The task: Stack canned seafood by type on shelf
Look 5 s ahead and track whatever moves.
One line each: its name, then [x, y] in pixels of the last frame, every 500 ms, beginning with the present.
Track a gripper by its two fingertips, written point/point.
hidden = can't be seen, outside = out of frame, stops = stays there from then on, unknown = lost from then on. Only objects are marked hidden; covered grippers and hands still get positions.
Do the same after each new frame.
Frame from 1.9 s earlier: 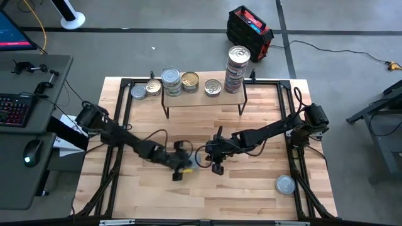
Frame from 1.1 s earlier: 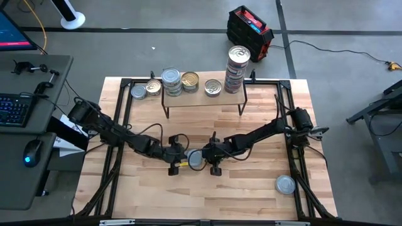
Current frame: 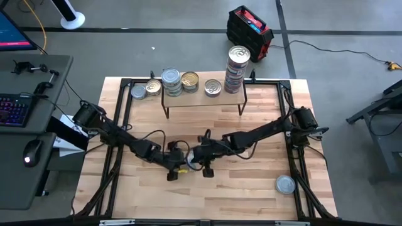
blue-labeled flat seafood can: [193, 160] [192, 162] [192, 159] [192, 159] [193, 157] [194, 156] [195, 156] [194, 155] [184, 127] [166, 77] [171, 71]
robot's left gripper: [184, 164]/[184, 164] [183, 157]/[183, 157] [189, 154]/[189, 154] [192, 152]/[192, 152] [183, 147]/[184, 149] [189, 151]/[189, 164] [190, 150]/[196, 161] [191, 154]/[195, 162] [183, 126]/[185, 131] [164, 77]/[164, 81] [168, 69]/[168, 75]
robot's right gripper: [192, 161]/[192, 161] [204, 160]/[204, 160] [195, 162]/[195, 162] [191, 164]/[191, 164] [206, 152]/[206, 152] [227, 148]/[227, 148] [232, 148]/[232, 148] [232, 148]/[232, 148] [232, 147]/[232, 147] [230, 146]/[230, 146] [229, 146]/[229, 146]

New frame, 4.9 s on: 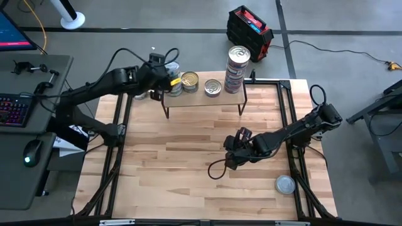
blue-labeled flat seafood can: [285, 185] [285, 185] [285, 185] [285, 185] [285, 185] [286, 185] [279, 183] [247, 175] [214, 166] [189, 160] [189, 162]
robot's left gripper: [168, 70]/[168, 75] [167, 69]/[167, 77] [167, 69]/[167, 79] [165, 69]/[167, 80] [178, 110]/[178, 119] [177, 138]/[177, 139] [181, 149]/[181, 149] [177, 159]/[177, 159] [178, 165]/[178, 165] [181, 155]/[181, 155] [183, 162]/[183, 162]
robot's right gripper: [229, 146]/[229, 146] [229, 146]/[229, 146] [228, 146]/[228, 146] [228, 146]/[228, 146] [242, 170]/[242, 170] [275, 191]/[275, 191] [284, 183]/[284, 183] [242, 182]/[242, 182] [196, 163]/[196, 163] [204, 157]/[204, 157] [197, 161]/[197, 161]

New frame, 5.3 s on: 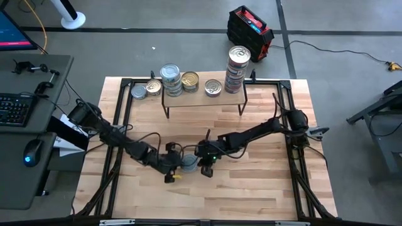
blue-labeled flat seafood can: [189, 163] [187, 165] [184, 158] [184, 153] [188, 154] [189, 156] [189, 156] [189, 156] [185, 157] [182, 154] [161, 63]
robot's left gripper: [181, 164]/[181, 164] [181, 163]/[181, 163] [174, 157]/[174, 157] [180, 153]/[180, 153] [191, 161]/[191, 161] [189, 165]/[189, 165] [184, 146]/[184, 153] [188, 149]/[185, 160] [188, 152]/[185, 162] [183, 152]/[182, 156] [159, 61]/[163, 65]
robot's right gripper: [197, 165]/[197, 165] [193, 169]/[193, 169] [193, 167]/[193, 167] [191, 144]/[191, 144] [187, 152]/[187, 152] [188, 142]/[188, 142] [210, 136]/[210, 136] [235, 151]/[235, 151] [236, 153]/[236, 153] [236, 153]/[236, 153] [234, 150]/[234, 150]

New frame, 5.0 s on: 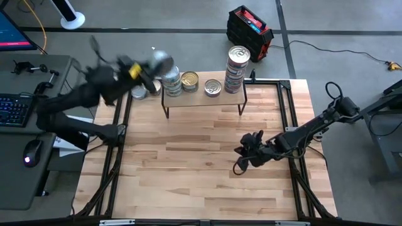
blue-labeled flat seafood can: [161, 63] [169, 63] [168, 64] [167, 65] stops
robot's left gripper: [159, 61]/[163, 65] [166, 61]/[168, 59] [163, 63]/[167, 60] [162, 64]/[167, 61] [161, 66]/[167, 64] [159, 67]/[167, 65] [158, 64]/[167, 64] [160, 66]/[169, 66] [154, 57]/[163, 59] [143, 92]/[149, 100] [127, 109]/[134, 118]
robot's right gripper: [234, 150]/[234, 150] [232, 148]/[232, 148] [232, 148]/[232, 148] [232, 148]/[232, 148] [232, 148]/[232, 148] [232, 148]/[232, 148] [232, 147]/[232, 147] [231, 143]/[231, 143] [231, 143]/[231, 143] [232, 142]/[232, 142] [231, 139]/[231, 139]

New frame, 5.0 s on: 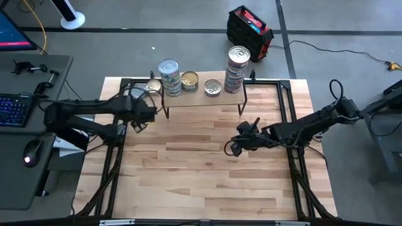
blue-labeled flat seafood can: [139, 92] hidden hidden hidden hidden hidden hidden hidden [136, 111] [133, 123] [133, 135]
robot's left gripper: [127, 109]/[134, 118] [124, 103]/[135, 106] [125, 101]/[136, 100] [134, 93]/[138, 91] [139, 93]/[139, 93] [136, 96]/[136, 96] [134, 102]/[134, 102] [133, 107]/[133, 107] [131, 113]/[131, 113] [129, 123]/[129, 123] [128, 137]/[128, 137]
robot's right gripper: [231, 139]/[231, 139] [231, 144]/[231, 144] [232, 149]/[232, 149] [233, 150]/[233, 150] [233, 149]/[233, 149] [232, 149]/[232, 149] [228, 148]/[228, 148] stops

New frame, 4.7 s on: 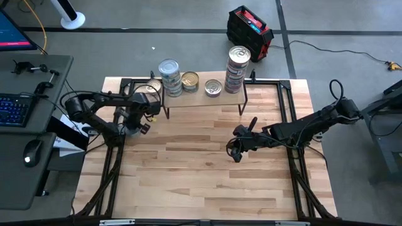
blue-labeled flat seafood can: [132, 129] [134, 139] [136, 142] [141, 144] [156, 150] [187, 162] [206, 169] [206, 169] [202, 169] [199, 169] [197, 169]
robot's left gripper: [128, 130]/[128, 130] [129, 139]/[129, 139] [130, 140]/[130, 140] [131, 143]/[131, 143] [154, 146]/[154, 146] [196, 156]/[196, 156] [196, 159]/[196, 159] [199, 170]/[199, 170] [196, 169]/[196, 169] [187, 160]/[187, 160] [183, 166]/[183, 166]
robot's right gripper: [226, 146]/[226, 146] [226, 146]/[226, 146] [226, 144]/[226, 144] [226, 144]/[226, 144] [225, 144]/[225, 144] [228, 160]/[228, 160] [232, 175]/[232, 175] [216, 171]/[216, 171] [209, 169]/[209, 169] stops

